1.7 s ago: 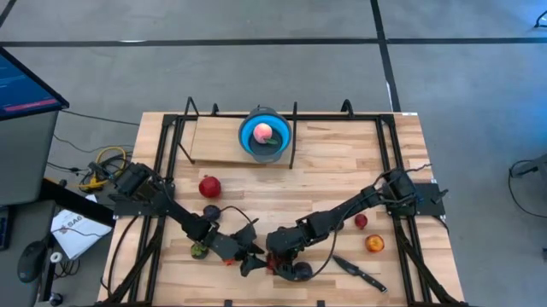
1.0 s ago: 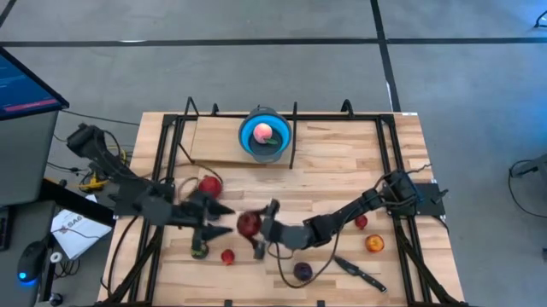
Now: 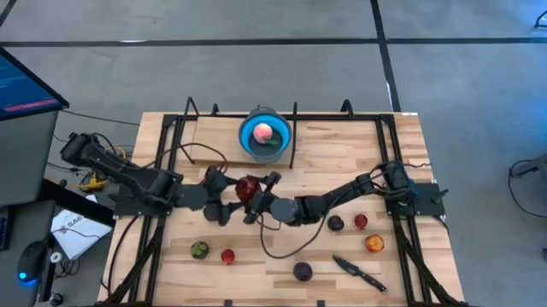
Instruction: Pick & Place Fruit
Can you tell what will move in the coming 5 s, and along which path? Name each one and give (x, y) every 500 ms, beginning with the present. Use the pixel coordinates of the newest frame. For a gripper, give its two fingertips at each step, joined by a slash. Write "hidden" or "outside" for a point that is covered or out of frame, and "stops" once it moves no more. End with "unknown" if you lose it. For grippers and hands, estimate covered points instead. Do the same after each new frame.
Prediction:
dark red apple: (248, 189) (248, 188) (248, 187) (248, 186) (249, 187) (249, 187) (248, 187) (249, 187) (257, 169) (264, 151) (271, 137)
robot's left gripper: (241, 181)/(248, 200) (240, 173)/(249, 191) (243, 171)/(253, 189) (245, 174)/(254, 192) (248, 177)/(256, 193) (248, 175)/(256, 192) (248, 176)/(255, 193) (248, 179)/(253, 196) (242, 153)/(249, 168) (266, 129)/(275, 140) (270, 128)/(279, 139)
robot's right gripper: (237, 193)/(247, 176) (237, 190)/(246, 173) (238, 189)/(247, 172) (237, 193)/(245, 175) (238, 193)/(245, 176) (237, 192)/(245, 175) (233, 192)/(243, 170) (252, 207)/(261, 187) (290, 203)/(299, 187) (289, 188)/(302, 174) (286, 186)/(300, 172)

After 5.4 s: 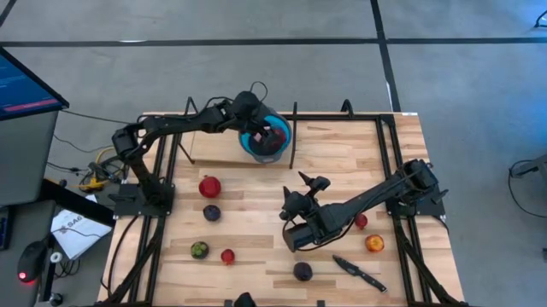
small dark fruit: hidden hidden (336, 223) (336, 223) (336, 223) (336, 223) (336, 223) (333, 223) (326, 223) (320, 223) (297, 183)
robot's left gripper: (271, 126)/(281, 138) (272, 124)/(281, 137) (259, 143)/(263, 155) (273, 140)/(273, 140) (272, 124)/(272, 124) (253, 163)/(253, 163) (243, 180)/(243, 180) stops
robot's right gripper: (284, 186)/(298, 172) (283, 187)/(297, 173) (283, 186)/(296, 172) (280, 184)/(293, 170) (280, 186)/(293, 171) (292, 226)/(292, 206) (337, 238)/(340, 219) (339, 231)/(342, 215) (334, 234)/(335, 216) (315, 230)/(317, 219) (251, 180)/(256, 167)

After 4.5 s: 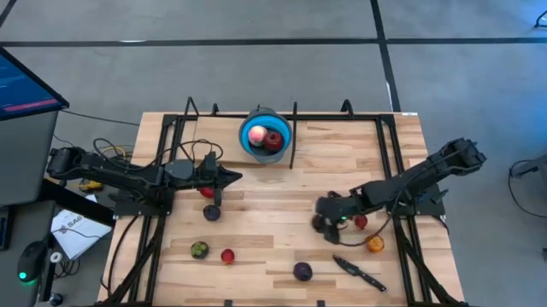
small dark fruit: (320, 223) (297, 183) (274, 144) (265, 129) (265, 129) (265, 129) (266, 129) (267, 129) (269, 130) hidden (271, 130)
robot's right gripper: (315, 230)/(317, 219) (251, 180)/(256, 167) (260, 128)/(268, 119) (263, 128)/(272, 119) (262, 127)/(270, 118) (261, 127)/(270, 117) (264, 130)/(274, 120) (263, 129)/(273, 119) (259, 127)/(271, 114) (279, 178)/(286, 159) (332, 243)/(342, 228)

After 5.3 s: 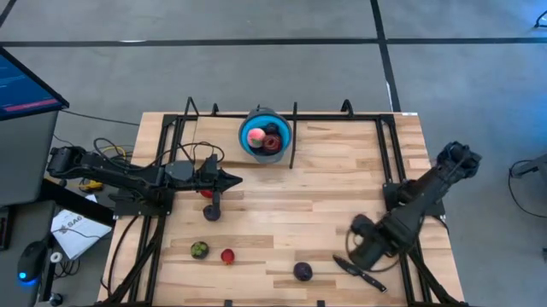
orange-red nectarine: hidden hidden hidden (358, 239) (323, 231) (288, 224) (267, 219) stops
robot's left gripper: (243, 180)/(243, 180) (243, 179)/(243, 179) (243, 179)/(243, 179) (243, 179)/(243, 179) (243, 179)/(243, 179) (240, 193)/(240, 193) (238, 194)/(238, 194) (238, 195)/(238, 195) (248, 201)/(245, 213) (276, 211)/(272, 231) (275, 208)/(271, 228)
robot's right gripper: (364, 255)/(377, 243) (377, 258)/(392, 241) (371, 255)/(383, 238) (357, 256)/(364, 246) (293, 221)/(300, 212) (268, 223)/(274, 211) (266, 226)/(271, 212) (271, 226)/(275, 204) (287, 226)/(293, 208) (296, 210)/(308, 197) (297, 213)/(309, 200)

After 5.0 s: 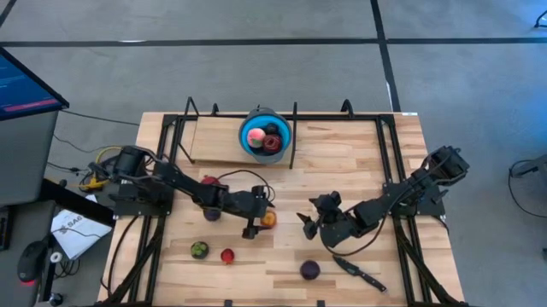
orange-red nectarine: (268, 219) (268, 218) (265, 188) (259, 127) (260, 119) stops
robot's left gripper: (275, 208)/(271, 228) (274, 211)/(271, 228) (274, 189)/(274, 205) (260, 119)/(268, 130) (262, 113)/(270, 123) (261, 110)/(270, 120) (257, 138)/(260, 153) (229, 188)/(231, 201) (206, 213)/(206, 229) (209, 208)/(214, 224) (221, 211)/(221, 229)
robot's right gripper: (297, 213)/(309, 200) (296, 212)/(308, 200) (294, 208)/(306, 196) (287, 200)/(299, 188) (286, 201)/(298, 190) (286, 201)/(297, 190) (285, 204)/(295, 191) (281, 198)/(292, 184) stops

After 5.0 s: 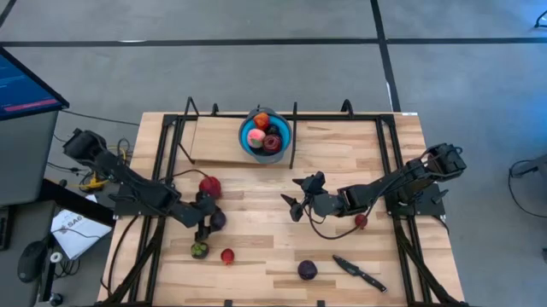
dark purple plum: (217, 219) (218, 219) (226, 217) (243, 176) (252, 144) stops
robot's left gripper: (221, 211)/(221, 229) (223, 211)/(222, 229) (229, 211)/(228, 229) (254, 172)/(258, 189) (255, 131)/(262, 145) (258, 136)/(265, 150) (254, 127)/(263, 143) (253, 152)/(254, 172) (254, 170)/(255, 189) (250, 180)/(251, 196) (248, 188)/(248, 204)
robot's right gripper: (281, 194)/(292, 181) (281, 194)/(292, 181) (281, 193)/(292, 180) (280, 193)/(291, 180) (280, 193)/(291, 180) (280, 193)/(291, 180) (280, 193)/(291, 180) (278, 213)/(282, 195) (304, 265)/(296, 242) (310, 282)/(296, 261) (312, 279)/(300, 261)

